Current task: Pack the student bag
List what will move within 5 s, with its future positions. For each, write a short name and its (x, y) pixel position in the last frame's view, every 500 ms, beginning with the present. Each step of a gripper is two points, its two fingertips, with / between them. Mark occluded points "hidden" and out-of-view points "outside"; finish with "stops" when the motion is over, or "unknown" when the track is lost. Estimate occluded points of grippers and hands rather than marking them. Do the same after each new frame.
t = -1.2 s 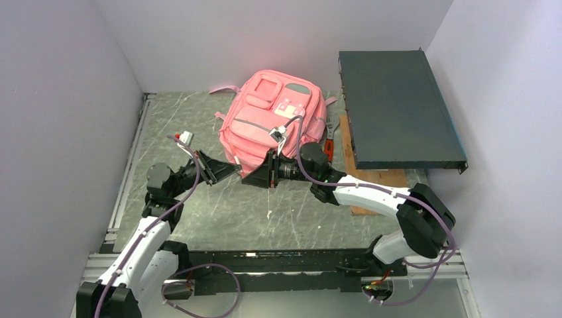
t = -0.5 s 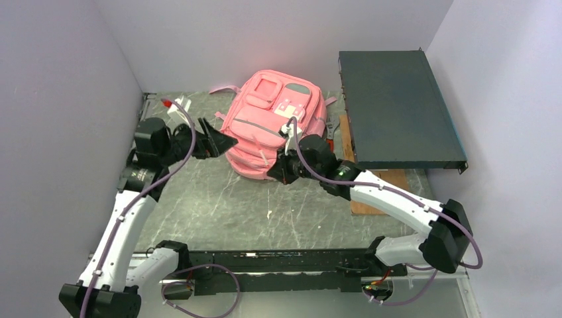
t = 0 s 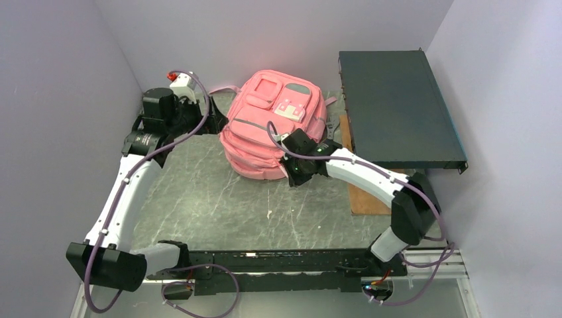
robot's left gripper: (205, 118)/(228, 119) (197, 129)/(221, 133) (199, 129)/(222, 133) (184, 132)/(209, 132) (168, 133)/(193, 128) (190, 135)/(211, 131) (214, 126)/(228, 128) (221, 120)/(230, 129) (229, 133)/(232, 136) (228, 135)/(231, 137) (228, 146)/(231, 147)
robot's right gripper: (293, 184)/(293, 183) (280, 166)/(281, 166) (276, 148)/(277, 148) (272, 148)/(273, 147) (267, 134)/(269, 132) (263, 144)/(272, 130) (266, 167)/(281, 154) (273, 184)/(287, 170) (271, 183)/(285, 170) (276, 187)/(288, 181) (273, 185)/(282, 180)

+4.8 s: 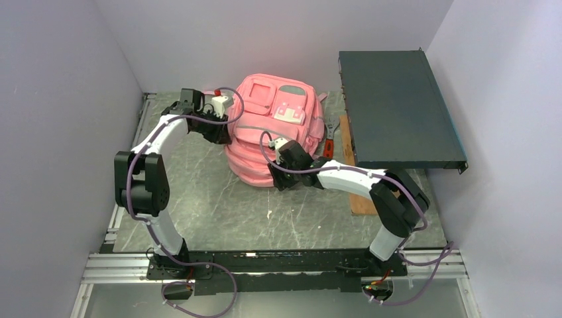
pink backpack: (274, 129) (273, 132) (272, 133) (272, 133) (273, 133) (273, 133) (272, 135) (266, 141) (261, 141) (255, 140) (255, 140)
robot's left gripper: (229, 141)/(231, 142) (227, 149)/(240, 151) (213, 129)/(227, 125) (230, 139)/(231, 139) (232, 139)/(232, 139) (231, 138)/(232, 138) (230, 141)/(230, 141) (221, 146)/(221, 146) (213, 146)/(213, 146) (190, 139)/(199, 136) (177, 106)/(204, 119)
robot's right gripper: (275, 184)/(283, 179) (261, 180)/(278, 174) (242, 165)/(261, 168) (232, 151)/(244, 155) (231, 153)/(239, 154) (232, 150)/(235, 151) (241, 162)/(241, 162) (274, 177)/(274, 177) (286, 163)/(286, 163) (293, 159)/(307, 150) (339, 132)/(369, 118)

